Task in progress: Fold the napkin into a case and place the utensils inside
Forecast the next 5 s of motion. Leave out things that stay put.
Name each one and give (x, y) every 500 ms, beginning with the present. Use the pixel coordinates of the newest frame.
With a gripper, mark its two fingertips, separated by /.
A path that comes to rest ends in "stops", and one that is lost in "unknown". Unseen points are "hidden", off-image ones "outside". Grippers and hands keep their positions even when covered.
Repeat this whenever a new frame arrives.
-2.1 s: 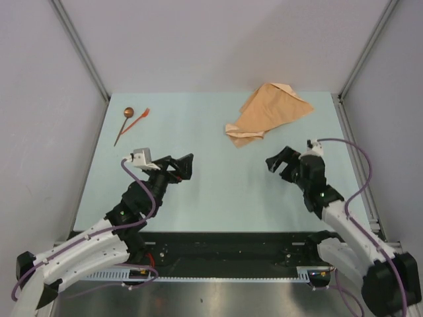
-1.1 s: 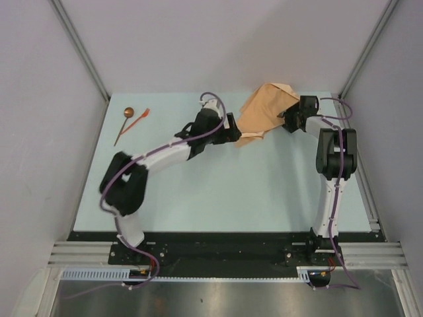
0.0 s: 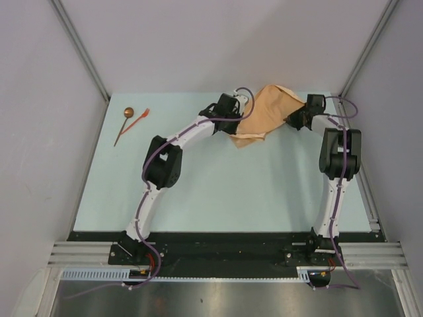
orange cloth napkin: (268, 114) (310, 132) (278, 148) (242, 163) (241, 166) (241, 166) (238, 156) (224, 111) (218, 106) (215, 120) (212, 134)
robot's left gripper: (237, 130)/(237, 130) (243, 98)/(259, 112) (254, 140)/(267, 159) (241, 138)/(254, 153) (220, 185)/(233, 191) (214, 184)/(230, 184) (213, 174)/(213, 174) (178, 85)/(178, 85) (169, 84)/(169, 84) (182, 145)/(182, 145) (182, 147)/(182, 147)
robot's right gripper: (286, 120)/(286, 120) (316, 89)/(316, 89) (287, 110)/(287, 110) (261, 154)/(275, 161) (254, 156)/(262, 161) (253, 151)/(258, 154) (260, 146)/(260, 146) (267, 69)/(267, 69) (255, 119)/(262, 124) (252, 149)/(263, 158) (255, 139)/(269, 142)

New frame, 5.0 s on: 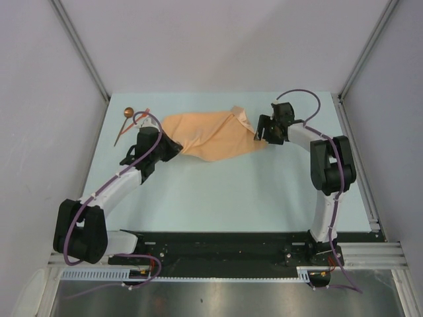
orange cloth napkin: (212, 134) (217, 127) (223, 120) (216, 87) (210, 76) (220, 146) (221, 152) (221, 154) (221, 154) (223, 154) (226, 153)
robot's left gripper: (182, 147)/(182, 147) (181, 147)/(181, 147) (162, 110)/(162, 110) (152, 31)/(152, 31) (145, 69)/(145, 69) (165, 169)/(165, 169) (162, 198)/(171, 188) (165, 165)/(169, 161) (178, 146)/(178, 146) (172, 144)/(175, 142) (162, 144)/(176, 134)
robot's right gripper: (255, 139)/(269, 142) (257, 139)/(257, 139) (279, 94)/(279, 94) (274, 25)/(274, 25) (278, 70)/(278, 70) (263, 179)/(263, 179) (271, 186)/(279, 190) (264, 147)/(276, 152) (264, 136)/(268, 138) (272, 133)/(276, 135) (271, 133)/(291, 141)

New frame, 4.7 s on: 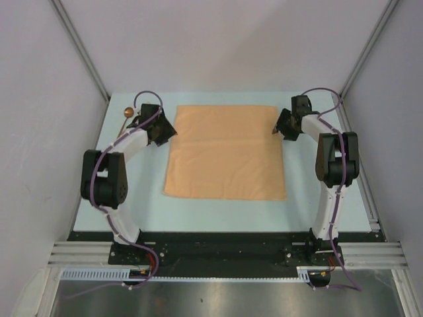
orange cloth napkin: (226, 153) (226, 153) (226, 153) (226, 153) (226, 153) (227, 148) (227, 140) (222, 133) (229, 160) (232, 173) (232, 175)
robot's left gripper: (168, 140)/(176, 134) (156, 178)/(171, 168) (161, 196)/(170, 188) (166, 195)/(169, 192) (170, 192)/(170, 192) (172, 186)/(172, 186) (170, 146)/(170, 146) (111, 103)/(111, 103) (145, 98)/(145, 98) (179, 118)/(179, 118) (180, 123)/(180, 123)
robot's right gripper: (273, 133)/(284, 138) (281, 148)/(299, 160) (285, 191)/(293, 198) (282, 197)/(290, 204) (279, 193)/(285, 198) (282, 194)/(282, 194) (290, 141)/(290, 141) (340, 121)/(340, 121) (320, 108)/(320, 108) (287, 125)/(287, 125) (281, 124)/(281, 124)

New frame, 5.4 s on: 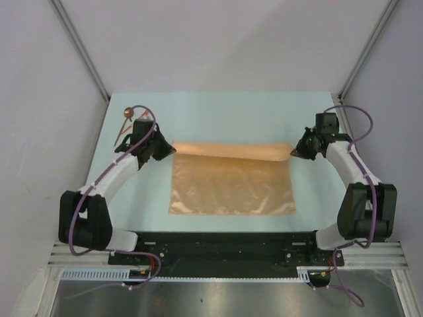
orange cloth napkin: (232, 178) (233, 184) (233, 185) (233, 186) (233, 187) (234, 188) (234, 189) (234, 190) (233, 191) (232, 193) (230, 195)
robot's left gripper: (174, 151)/(174, 151) (175, 194)/(175, 194) (173, 198)/(173, 198) (173, 203)/(173, 203) (173, 205)/(173, 205) (173, 205)/(173, 205) (173, 205)/(173, 205) (173, 205)/(173, 205) (171, 207)/(171, 207) (171, 211)/(171, 211) (159, 219)/(176, 205)
robot's right gripper: (292, 154)/(292, 154) (291, 194)/(291, 194) (293, 201)/(293, 201) (293, 208)/(293, 208) (293, 212)/(293, 212) (293, 214)/(293, 214) (293, 216)/(293, 216) (293, 218)/(293, 218) (293, 218)/(293, 218) (292, 218)/(293, 218) (288, 204)/(303, 217)

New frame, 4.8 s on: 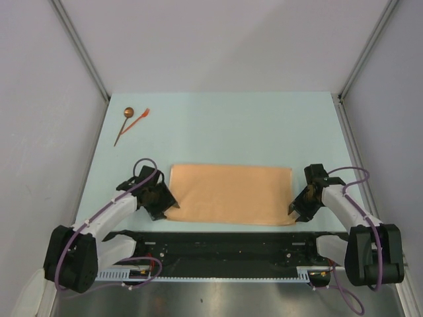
robot's left gripper: (166, 216)/(178, 207) (161, 205)/(176, 195) (189, 178)/(189, 178) (185, 175)/(185, 175) (179, 169)/(179, 169) (173, 168)/(173, 168) (173, 166)/(173, 166) (177, 155)/(181, 153) (182, 174)/(182, 174) (185, 172)/(186, 172) (192, 172)/(193, 172)
robot's right gripper: (290, 214)/(296, 220) (288, 184)/(305, 198) (276, 168)/(279, 169) (277, 172)/(279, 173) (275, 162)/(277, 164) (276, 167)/(278, 169) (279, 169)/(282, 171) (284, 158)/(298, 165) (279, 181)/(282, 182) (278, 187)/(289, 191) (281, 198)/(292, 201)

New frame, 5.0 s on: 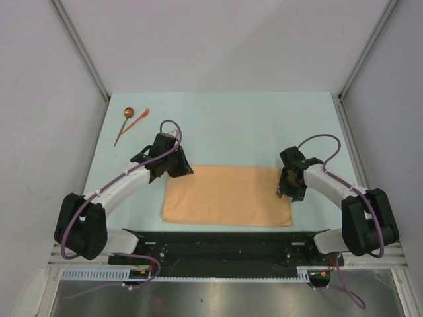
orange cloth napkin: (228, 196) (228, 196) (230, 193) (243, 190) (228, 192) (222, 192) stops
robot's left gripper: (192, 172)/(192, 172) (193, 173)/(194, 173) (209, 183)/(209, 183) (227, 173)/(228, 173) (188, 177)/(189, 177) (185, 183)/(186, 183) (183, 189)/(183, 189) (184, 193)/(185, 192) (184, 192)/(185, 192) (190, 183)/(192, 182) (200, 179)/(201, 179)
robot's right gripper: (281, 197)/(292, 200) (281, 201)/(288, 203) (285, 193)/(285, 193) (295, 173)/(295, 173) (232, 179)/(232, 179) (212, 187)/(212, 187) (207, 190)/(207, 190) (202, 192)/(202, 192) (199, 193)/(202, 193) (216, 179)/(231, 179) (222, 191)/(231, 191)

